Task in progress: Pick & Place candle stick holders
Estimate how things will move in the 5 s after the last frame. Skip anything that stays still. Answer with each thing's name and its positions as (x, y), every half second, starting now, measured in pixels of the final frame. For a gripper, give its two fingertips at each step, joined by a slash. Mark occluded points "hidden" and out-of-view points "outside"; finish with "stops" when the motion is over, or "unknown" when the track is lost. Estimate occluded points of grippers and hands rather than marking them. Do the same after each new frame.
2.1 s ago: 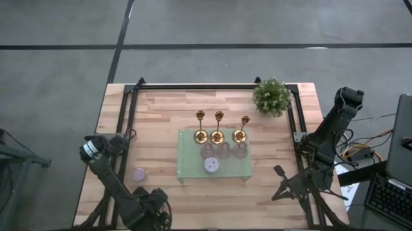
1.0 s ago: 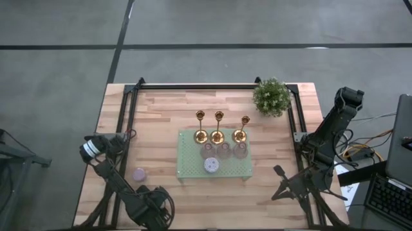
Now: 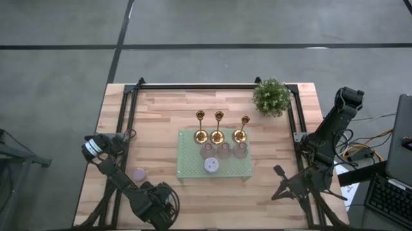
blue patterned candle tin: (167, 207) (169, 206) (176, 201) (190, 201) (206, 205) (217, 205) stops
robot's left gripper: (159, 195)/(169, 205) (162, 191)/(172, 201) (172, 196)/(181, 206) (191, 197)/(198, 208) (207, 199)/(214, 211) (216, 197)/(223, 209) (217, 195)/(225, 210) (215, 192)/(223, 210) (205, 195)/(212, 211) (191, 198)/(193, 211) (172, 184)/(169, 196)
robot's right gripper: (272, 200)/(272, 200) (272, 199)/(272, 199) (271, 199)/(271, 199) (271, 199)/(271, 199) (271, 199)/(271, 199) (271, 199)/(271, 199) (271, 199)/(271, 199) (270, 199)/(270, 199) (262, 208)/(262, 208) (254, 206)/(254, 206) (245, 205)/(242, 200)

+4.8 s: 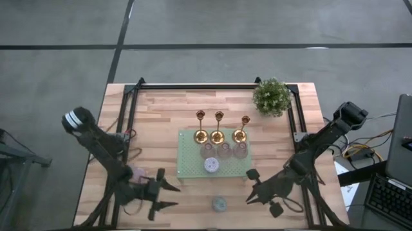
robot's left gripper: (180, 192)/(178, 204) (166, 177)/(163, 189) (163, 174)/(159, 185) stops
robot's right gripper: (248, 204)/(247, 203) (238, 210)/(233, 200) (232, 215)/(222, 206) (225, 212)/(214, 203) (226, 210)/(215, 202) (228, 207)/(216, 199) (228, 208)/(217, 199) (227, 208)/(217, 200) (229, 207)/(218, 199) (236, 206)/(226, 195) (239, 195)/(230, 182)

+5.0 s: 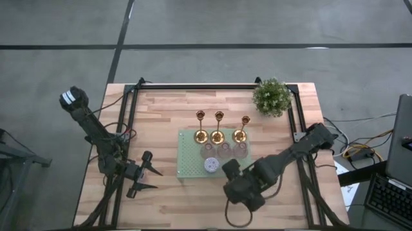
robot's right gripper: (239, 195)/(230, 182) (233, 187)/(234, 172) (227, 175)/(236, 165) (226, 171)/(237, 164) (221, 170)/(233, 165) (220, 169)/(233, 165) (219, 171)/(234, 164) (216, 171)/(231, 163) (223, 175)/(237, 165) (228, 189)/(237, 177) (236, 202)/(236, 202)

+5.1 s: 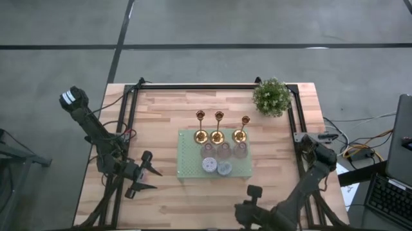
plain purple candle tin: (139, 175) (139, 175) (139, 175) (139, 175) (139, 175) (139, 175) (139, 175) (140, 176) (144, 179) (155, 189) (174, 202)
robot's left gripper: (161, 176)/(157, 187) (161, 177)/(156, 187) (161, 168)/(159, 181) (146, 163)/(149, 174) (137, 165)/(143, 180) (135, 168)/(141, 182) (136, 168)/(141, 182) (139, 172)/(144, 185) (143, 178)/(147, 189) (156, 184)/(159, 197) (176, 196)/(176, 212)
robot's right gripper: (235, 205)/(235, 204) (230, 225)/(230, 225) (241, 229)/(241, 229) (246, 218)/(246, 218) (245, 217)/(245, 217) (249, 222)/(249, 222) (249, 222)/(249, 222) (249, 222)/(249, 222) (250, 223)/(250, 223) (256, 229)/(256, 229) (258, 230)/(258, 230)

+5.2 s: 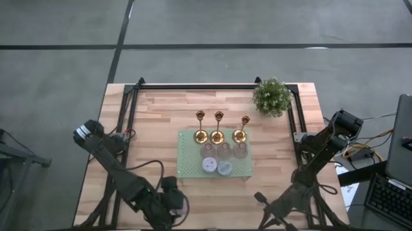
robot's left gripper: (183, 198)/(182, 215) (205, 190)/(202, 206) (207, 192)/(201, 206) (207, 193)/(201, 207) (205, 197)/(199, 211) (204, 205)/(194, 216) (202, 203)/(190, 211) (203, 202)/(192, 212) (205, 200)/(194, 212) (204, 198)/(195, 213) (198, 202)/(196, 209)

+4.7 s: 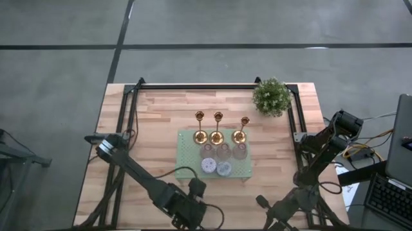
robot's left gripper: (203, 197)/(196, 213) (193, 206)/(193, 206) (170, 199)/(169, 200) (155, 179)/(154, 180) (148, 170)/(147, 171) (145, 167)/(144, 167) (149, 166)/(148, 167) (152, 159)/(151, 160) (151, 162)/(150, 163) stops
robot's right gripper: outside outside (238, 221)/(238, 221) (223, 217)/(222, 214) (213, 217)/(210, 204) (206, 222)/(200, 202) (203, 219)/(196, 200) (198, 213)/(191, 195) (197, 213)/(189, 195) (200, 214)/(192, 198) (201, 213)/(193, 197)

